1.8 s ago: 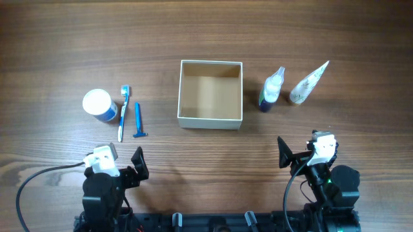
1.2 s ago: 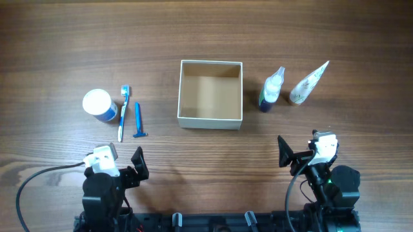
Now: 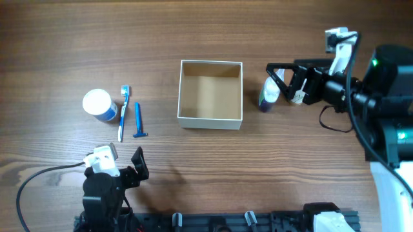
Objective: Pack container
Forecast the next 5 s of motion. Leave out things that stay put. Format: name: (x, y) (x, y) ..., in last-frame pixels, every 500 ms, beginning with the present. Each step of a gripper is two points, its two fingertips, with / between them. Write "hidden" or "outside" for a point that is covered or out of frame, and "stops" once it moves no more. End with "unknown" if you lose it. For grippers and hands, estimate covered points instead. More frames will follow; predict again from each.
clear bottle with dark blue base: (271, 90) (271, 90) (271, 90) (271, 90) (273, 79) (250, 78) (229, 82) (235, 76) stops
white tube with gold cap: (308, 84) (308, 84) (308, 84) (308, 84) (308, 84) (308, 84) (308, 84) (308, 84) (308, 84) (308, 84) (295, 85)
right gripper: (267, 66)/(297, 61) (261, 70)/(294, 72) (259, 75)/(294, 80) (262, 80)/(287, 84) (269, 74)/(287, 75) (246, 74)/(264, 74) (220, 77)/(240, 77) (223, 74)/(245, 74) (298, 67)/(321, 76) (311, 69)/(329, 79) (301, 82)/(315, 77)

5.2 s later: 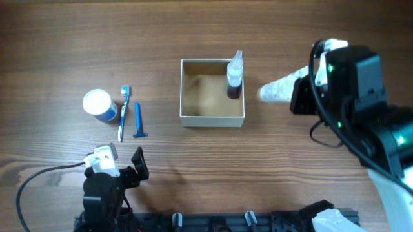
white tube with gold cap: (287, 86) (248, 80) (237, 90) (231, 92) stops
left gripper: (139, 147)/(88, 154) (139, 147)/(88, 154) (139, 147)/(88, 154) (139, 147)/(88, 154) (139, 147)/(88, 154) (139, 139)/(85, 150) (134, 121)/(81, 135) (121, 87)/(77, 101) (107, 74)/(74, 99) (102, 76)/(73, 111) (109, 83)/(74, 120)
right gripper: (296, 90)/(308, 75) (257, 77)/(266, 67) (237, 76)/(247, 75) (243, 70)/(263, 72) (303, 62)/(330, 72) stops

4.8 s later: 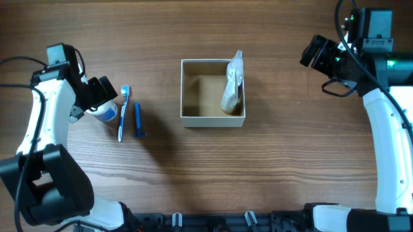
round white and blue jar: (100, 105) (100, 105) (92, 97) (164, 72) (182, 79) (201, 86) (212, 90) stops
blue and white toothbrush: (123, 113) (123, 113) (123, 113) (123, 113) (123, 113) (123, 113) (123, 113) (123, 113) (121, 113) (146, 105) (171, 97)
left gripper: (108, 80)/(73, 119) (110, 87)/(76, 122) (101, 80)/(72, 115) (172, 75)/(139, 72) (154, 75)/(126, 78) (136, 76)/(114, 84) (127, 83)/(107, 94) (129, 102)/(107, 112) (123, 102)/(116, 104) (148, 95)/(141, 97) (174, 89)/(167, 90)

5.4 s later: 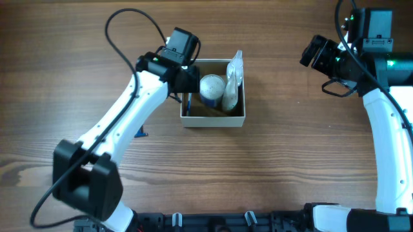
white tube with gold cap: (231, 92) (231, 92) (231, 92) (231, 92) (231, 92) (223, 93) stops
round white and blue jar: (212, 90) (212, 90) (212, 90) (212, 90) (212, 90) (204, 90) stops
blue disposable razor: (139, 121) (139, 121) (139, 121) (138, 109) (190, 87) (187, 103) stops
left gripper: (194, 84)/(187, 84) (150, 108)/(124, 121) (143, 119)/(134, 121) (141, 105)/(134, 107) (194, 86)/(187, 86) (203, 82)/(183, 84) (166, 94)/(103, 94) (162, 115)/(103, 116) (157, 135)/(103, 138) (159, 141)/(106, 142) (159, 146)/(107, 146)

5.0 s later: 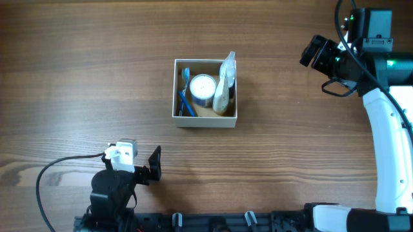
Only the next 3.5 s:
right gripper: (302, 62)/(330, 72) (314, 59)/(344, 70) (333, 67)/(375, 77) (311, 111)/(353, 120) (299, 130)/(339, 138) stops

